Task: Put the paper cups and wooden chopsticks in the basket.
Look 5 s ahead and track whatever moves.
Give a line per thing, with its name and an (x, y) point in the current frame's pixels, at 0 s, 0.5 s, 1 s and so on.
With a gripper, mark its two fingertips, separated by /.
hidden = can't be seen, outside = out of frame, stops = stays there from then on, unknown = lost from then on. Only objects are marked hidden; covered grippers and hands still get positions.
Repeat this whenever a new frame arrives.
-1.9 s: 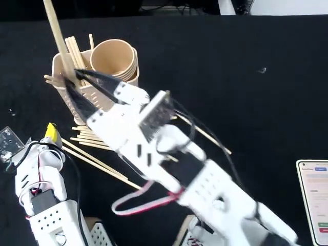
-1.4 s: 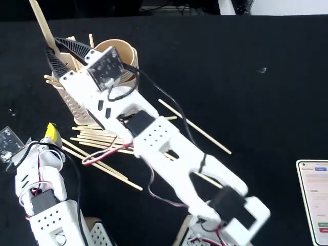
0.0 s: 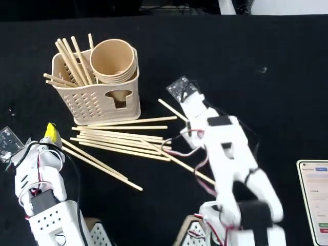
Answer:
wooden chopstick: (195, 127) (190, 136) (185, 145) (180, 155) (178, 154) (178, 154) (177, 154) (170, 142) (139, 92) (96, 33) (55, 41)
wooden chopstick: (180, 163) (181, 165) (182, 168) (183, 170) (184, 170) (184, 169) (185, 164) (177, 152) (142, 104) (91, 49) (59, 49)
right gripper: (187, 136)/(201, 123) (186, 145)/(197, 134) (185, 154)/(192, 145) (183, 163)/(188, 156) (177, 171)/(187, 157) (178, 169)/(187, 156) (181, 163)/(185, 157) (172, 152)/(178, 146) (137, 107)/(148, 101) (83, 65)/(97, 56) (46, 39)/(56, 33)

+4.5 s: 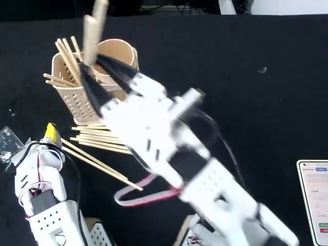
wooden chopstick: (96, 33) (55, 41) (63, 51) (71, 60) (79, 70) stops
wooden chopstick: (91, 49) (59, 49) (65, 57) (71, 64) (76, 72) stops
wooden chopstick: (126, 141) (126, 141) (126, 141) (126, 141) (126, 141) (123, 147) (120, 154) (122, 151) (125, 147) (128, 142) (130, 142)
wooden chopstick: (122, 143) (122, 143) (122, 143) (122, 143) (122, 143) (132, 156) (143, 169) (155, 167) (168, 162) (180, 156) (176, 156)
wooden chopstick: (116, 146) (116, 146) (116, 146) (116, 146) (116, 146) (126, 157) (136, 168) (148, 167) (159, 162) (171, 158) (187, 164)
wooden chopstick: (125, 151) (125, 151) (125, 151) (125, 151) (125, 151) (133, 161) (141, 171) (145, 172) (148, 170) (151, 168) (151, 168)
right gripper: (83, 65)/(97, 56) (46, 39)/(56, 33) (76, 79)/(86, 69) (106, 118)/(116, 105) (136, 158)/(146, 141) (146, 167)/(154, 154) (156, 176)/(161, 168) (161, 173)/(166, 165) (165, 167)/(171, 158) (169, 161)/(176, 151) (177, 161)/(182, 154)

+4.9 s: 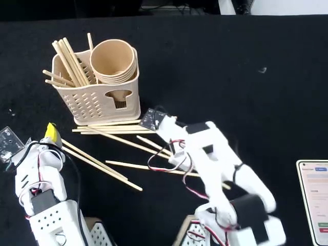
stack of paper cups: (114, 68) (114, 68) (114, 68) (114, 68) (114, 68) (114, 68) (114, 68) (114, 68) (114, 68) (114, 68) (110, 75)
wooden chopstick: (132, 121) (132, 121) (132, 121) (132, 121) (132, 121) (132, 121) (132, 121) (132, 121) (132, 123) (128, 134) (131, 141)
wooden chopstick: (122, 127) (122, 127) (122, 127) (122, 127) (122, 127) (122, 127) (122, 127) (122, 127) (122, 127) (121, 135) (122, 141)
wooden chopstick: (117, 130) (117, 130) (117, 130) (117, 130) (117, 130) (117, 130) (117, 130) (117, 130) (117, 130) (117, 137) (115, 142)
wooden chopstick: (126, 132) (126, 132) (126, 132) (126, 132) (126, 132) (126, 132) (126, 132) (126, 132) (126, 132) (125, 141) (124, 147)
wooden chopstick: (130, 142) (130, 142) (130, 142) (130, 142) (130, 142) (130, 142) (130, 142) (130, 142) (130, 142) (128, 146) (126, 151)
wooden chopstick: (177, 158) (174, 149) (117, 103) (101, 94) (85, 85) (70, 75) (70, 75) (70, 75) (70, 75) (70, 75) (69, 78)
wooden chopstick: (189, 166) (182, 155) (122, 109) (104, 99) (87, 90) (69, 80) (69, 80) (69, 80) (69, 80) (69, 80) (67, 82)
right gripper: (177, 162)/(181, 155) (177, 156)/(182, 149) (117, 109)/(125, 103) (104, 94)/(115, 87) (91, 79)/(105, 70) (78, 64)/(95, 54) (141, 97)/(160, 94) (155, 116)/(172, 114) (155, 123)/(170, 121) (150, 138)/(163, 132) (151, 149)/(164, 141)

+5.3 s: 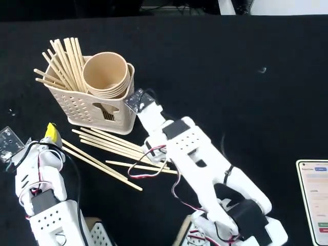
wooden chopstick: (151, 168) (151, 168) (151, 168) hidden hidden hidden hidden (224, 193) (224, 193) (224, 194) hidden
wooden chopstick: (90, 156) (90, 156) (90, 156) (90, 156) (100, 157) (111, 159) (117, 160) stops
wooden chopstick: (101, 168) (101, 168) (101, 168) (101, 168) (110, 165) (118, 163) (136, 160) (143, 172) (143, 178) stops
left gripper: (50, 124)/(55, 126) (50, 124)/(55, 126) (50, 124)/(55, 126) (45, 125)/(50, 127) (38, 127)/(43, 129) (31, 129)/(36, 131) (27, 131)/(32, 132) stops
right gripper: (153, 155)/(166, 146) (155, 166)/(164, 154) (160, 189)/(162, 172) (125, 187)/(130, 169) (137, 183)/(141, 169) (149, 179)/(153, 169) (171, 177)/(174, 170) (184, 185)/(188, 174) (179, 190)/(183, 177) (174, 190)/(177, 180) (173, 183)/(176, 175)

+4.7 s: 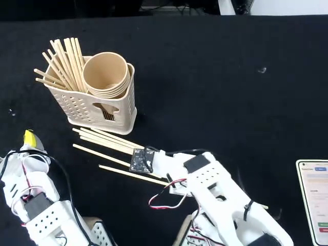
wooden chopstick: (224, 194) hidden hidden (152, 181) (152, 183) (137, 161) (123, 140) (93, 85) (55, 36) (57, 51) (70, 72)
wooden chopstick: (145, 178) (146, 178) (146, 178) (146, 178) (146, 179) (131, 157) (116, 134) (90, 77) (53, 30) (55, 46) (73, 69)
left gripper: (27, 131)/(32, 132) (27, 131)/(32, 132) (27, 131)/(32, 132) (27, 131)/(32, 132) (27, 131)/(32, 132) (27, 131)/(32, 132) (27, 131)/(32, 132) (28, 130)/(33, 131) (32, 128)/(38, 129) stops
right gripper: (174, 189)/(177, 181) (172, 179)/(175, 170) (119, 177)/(126, 161) (122, 184)/(128, 168) (156, 187)/(159, 180) (147, 172)/(151, 165) (137, 157)/(143, 150) (98, 109)/(107, 104) (53, 55)/(64, 48) (58, 63)/(68, 56) (95, 108)/(109, 98)

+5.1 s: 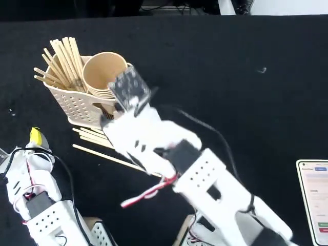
beige plastic basket: (92, 94) (90, 92) (88, 90) (93, 85) stops
stack of paper cups: (107, 80) (105, 77) (103, 74) (108, 66) stops
wooden chopstick: (133, 145) (133, 145) (133, 145) (133, 145) (133, 145) (133, 145) (131, 150) (129, 156) (125, 158) (126, 156) (126, 155)
wooden chopstick: (123, 144) (123, 144) (123, 144) (123, 144) (123, 144) (123, 144) (121, 148) (118, 153) (130, 165) (148, 171) (152, 170)
wooden chopstick: (115, 143) (115, 143) (115, 143) (115, 143) (115, 143) (115, 143) (114, 148) (112, 153) (115, 161) (134, 162) (138, 162)
wooden chopstick: (122, 148) (122, 148) (122, 148) (122, 148) (122, 148) (122, 148) (121, 152) (120, 158) (127, 167) (146, 172) (146, 166)
wooden chopstick: (124, 151) (124, 151) (124, 151) (124, 151) (124, 151) (124, 151) (123, 157) (122, 164) (132, 172) (153, 176) (157, 178)
wooden chopstick: (117, 161) (117, 161) (117, 161) (117, 161) (117, 161) (117, 161) (116, 163) (114, 166) (112, 171) stops
right gripper: (102, 117)/(117, 106) (109, 114)/(123, 104) (116, 110)/(129, 103) (128, 99)/(142, 95) (135, 133)/(149, 128) (133, 167)/(144, 150) (131, 174)/(141, 157) (130, 175)/(138, 161) (144, 177)/(149, 168) (170, 179)/(174, 171) (164, 179)/(170, 169)

